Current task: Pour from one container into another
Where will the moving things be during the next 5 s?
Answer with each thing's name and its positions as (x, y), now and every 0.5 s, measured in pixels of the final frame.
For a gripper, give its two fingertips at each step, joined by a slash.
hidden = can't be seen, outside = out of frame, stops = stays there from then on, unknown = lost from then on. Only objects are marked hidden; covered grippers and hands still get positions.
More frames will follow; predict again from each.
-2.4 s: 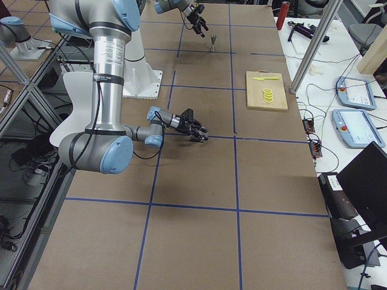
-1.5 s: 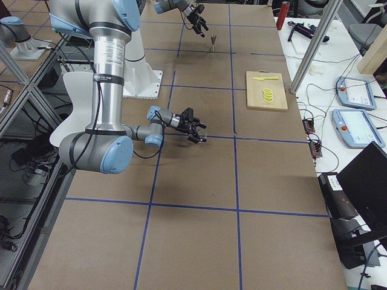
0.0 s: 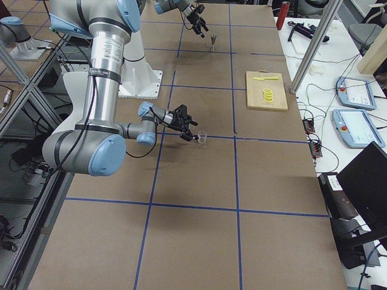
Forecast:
robot's left gripper: (208, 34)/(204, 40) (206, 34)/(202, 39) (202, 34)/(198, 39) (195, 34)/(191, 40) (190, 29)/(185, 35) (191, 21)/(186, 28) (204, 11)/(198, 19) outside/(217, 6) outside outside outside/(220, 0)
robot's right gripper: (198, 126)/(199, 139) (188, 125)/(189, 138) (178, 124)/(179, 138) (173, 131)/(172, 146) (174, 138)/(174, 153) (183, 149)/(185, 163) (194, 148)/(198, 164) (204, 146)/(208, 165) (208, 155)/(211, 176) (209, 173)/(211, 194) (211, 178)/(210, 200)

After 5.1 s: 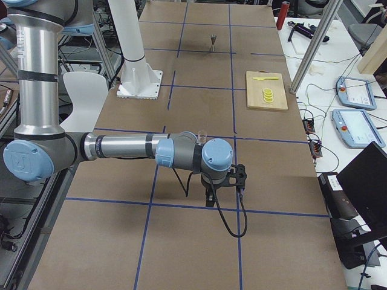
robot's right gripper: (211, 179)/(209, 202) (210, 187)/(207, 210) (218, 196)/(215, 219) (222, 190)/(219, 213) (220, 189)/(219, 212) (219, 191)/(217, 213) stops

